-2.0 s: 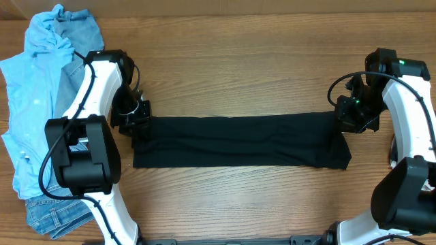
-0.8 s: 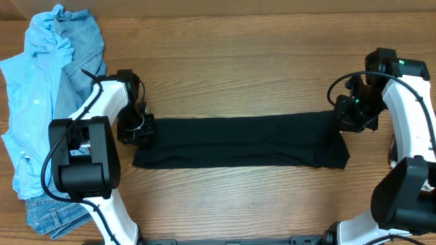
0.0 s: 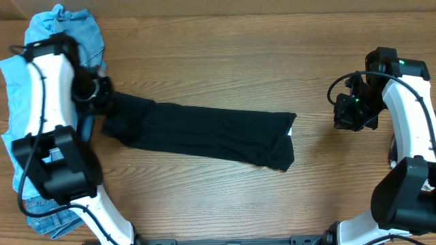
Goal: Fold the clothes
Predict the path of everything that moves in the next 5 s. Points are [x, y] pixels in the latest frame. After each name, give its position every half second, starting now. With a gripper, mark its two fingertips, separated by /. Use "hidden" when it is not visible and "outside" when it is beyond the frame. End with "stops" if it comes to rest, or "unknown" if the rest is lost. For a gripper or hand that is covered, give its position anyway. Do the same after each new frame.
black garment: [201, 132] [222, 134] [222, 134] [222, 134] [222, 134] [220, 133] [268, 118] [248, 124] [238, 128] [233, 129] [232, 128]
robot's left gripper: [118, 112]/[118, 112] [191, 116]/[192, 116] [192, 115]/[206, 118] [151, 111]/[165, 110] [151, 111]/[165, 111] [150, 113]/[164, 112] [150, 113]/[163, 112] [150, 113]/[164, 112] [151, 112]/[165, 111] [150, 111]/[166, 110] [171, 100]/[187, 100]
robot's right gripper: [336, 127]/[337, 127] [336, 126]/[337, 127] [335, 127]/[337, 127] [284, 141]/[300, 148] [273, 143]/[289, 150] [275, 147]/[275, 147] [332, 110]/[332, 110] [252, 109]/[252, 109] [224, 130]/[225, 129] [218, 143]/[225, 139] [256, 112]/[267, 115]

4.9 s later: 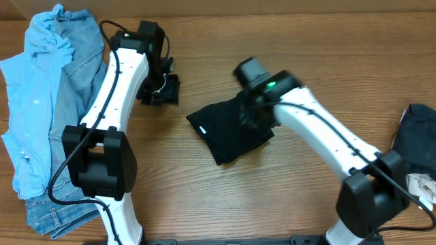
black garment: [233, 128] [230, 128] [229, 127] [234, 124] [273, 110] [369, 88] [419, 129] [422, 131] [425, 133] stops
robot's left gripper: [161, 105]/[178, 105] [203, 88]/[219, 95] [198, 115]/[213, 120] [196, 117]/[211, 122] [184, 92]/[202, 97] [181, 94]/[197, 97] [181, 97]/[198, 101] stops
robot's right gripper: [250, 121]/[260, 122] [253, 133]/[269, 143] [249, 128]/[267, 139] [248, 126]/[256, 130] [277, 113]/[278, 114] [383, 93]/[384, 94] outside outside outside [431, 130]/[425, 153] outside

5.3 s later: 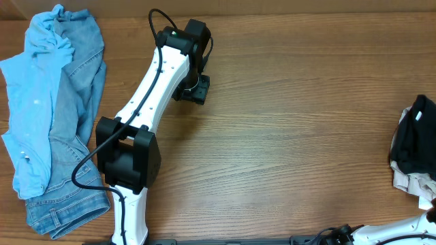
robot's left gripper: [181, 99]/[199, 103] [180, 92]/[197, 94] [123, 86]/[159, 76] [104, 136]/[146, 128] [100, 164]/[142, 155] [101, 164]/[142, 156] [100, 164]/[141, 156] [100, 164]/[141, 156] [93, 175]/[132, 163] [114, 144]/[151, 144] [114, 144]/[151, 144]
robot's right gripper: outside [403, 49]/[409, 54] [280, 89]/[308, 84] [307, 117]/[346, 116] [307, 131]/[345, 131] [322, 154]/[362, 152] [305, 138]/[340, 132] [300, 141]/[333, 136] stops

